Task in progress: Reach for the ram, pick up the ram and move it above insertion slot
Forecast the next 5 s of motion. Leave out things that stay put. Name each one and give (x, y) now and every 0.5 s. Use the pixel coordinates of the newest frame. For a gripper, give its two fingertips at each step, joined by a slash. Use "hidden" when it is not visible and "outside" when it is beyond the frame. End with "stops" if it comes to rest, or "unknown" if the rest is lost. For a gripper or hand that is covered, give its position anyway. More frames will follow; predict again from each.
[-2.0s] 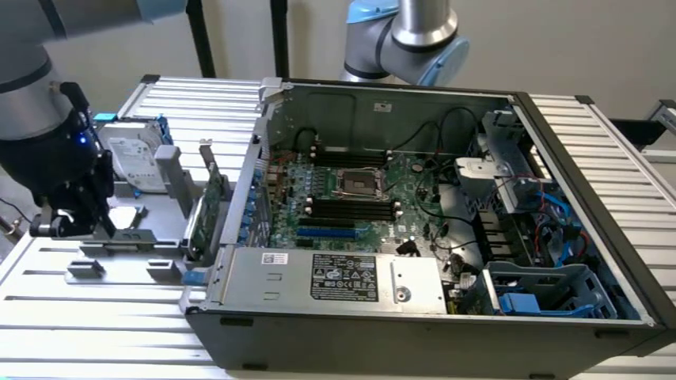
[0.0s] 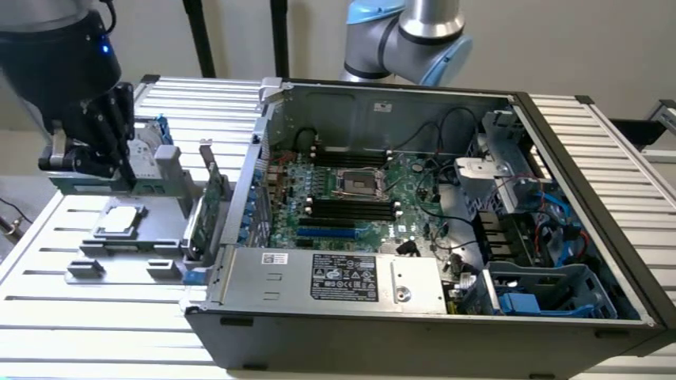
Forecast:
green RAM stick: (119, 186) (137, 182) (154, 178) (173, 174) (193, 172) (213, 170) (236, 168) (262, 167) (282, 165) (299, 162) (312, 157)
gripper: (132, 187)/(131, 189) (149, 177)/(149, 180) (169, 171)/(169, 173) (190, 166)/(190, 168) (212, 162)/(212, 165) (234, 159)/(234, 161) (254, 156)/(255, 158) (275, 153)/(275, 156) (294, 151)/(295, 153) (312, 147)/(313, 149) (326, 141)/(326, 143)

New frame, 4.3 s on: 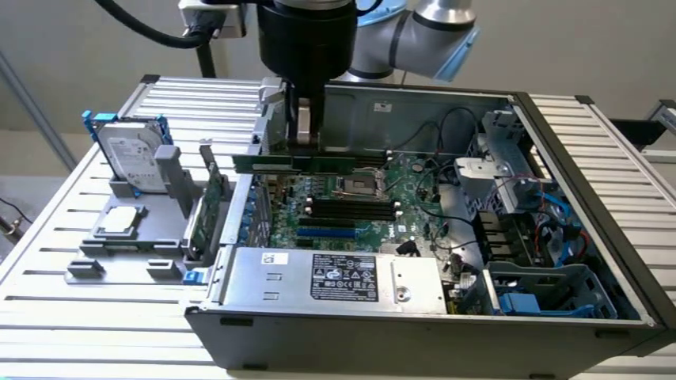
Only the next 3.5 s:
green RAM stick: (295, 165) (307, 159) (319, 154) (331, 148) (343, 143) (351, 140) (355, 140) (356, 137)
gripper: (306, 149)/(306, 151) (321, 144)/(322, 146) (331, 137)/(332, 139) (339, 129)/(340, 131) (346, 122)/(347, 124) (352, 120)/(352, 122) (356, 119)/(357, 121) (356, 116)/(357, 118)

